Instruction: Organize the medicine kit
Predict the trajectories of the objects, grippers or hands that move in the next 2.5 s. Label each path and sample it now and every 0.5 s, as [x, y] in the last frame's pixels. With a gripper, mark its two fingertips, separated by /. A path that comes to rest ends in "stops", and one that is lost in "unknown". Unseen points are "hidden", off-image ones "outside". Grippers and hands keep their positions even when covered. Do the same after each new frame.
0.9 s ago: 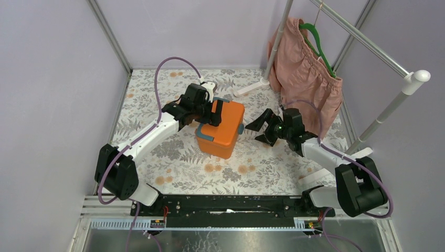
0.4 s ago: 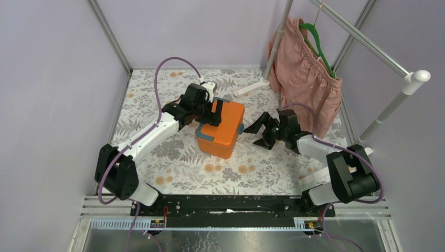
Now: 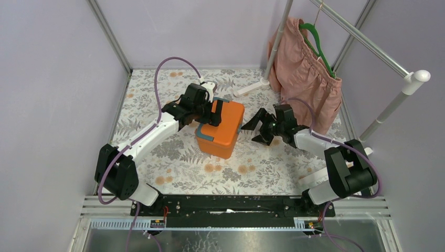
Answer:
robot's left gripper: [204, 116]/[221, 121] [204, 116]/[221, 121] [186, 104]/[206, 106] [152, 112]/[174, 108] [139, 120]/[160, 111] [137, 123]/[158, 114]
robot's right gripper: [241, 128]/[252, 139] [241, 130]/[254, 140] [258, 127]/[276, 133] [275, 115]/[296, 115] [286, 117]/[307, 118] [285, 118]/[306, 119]

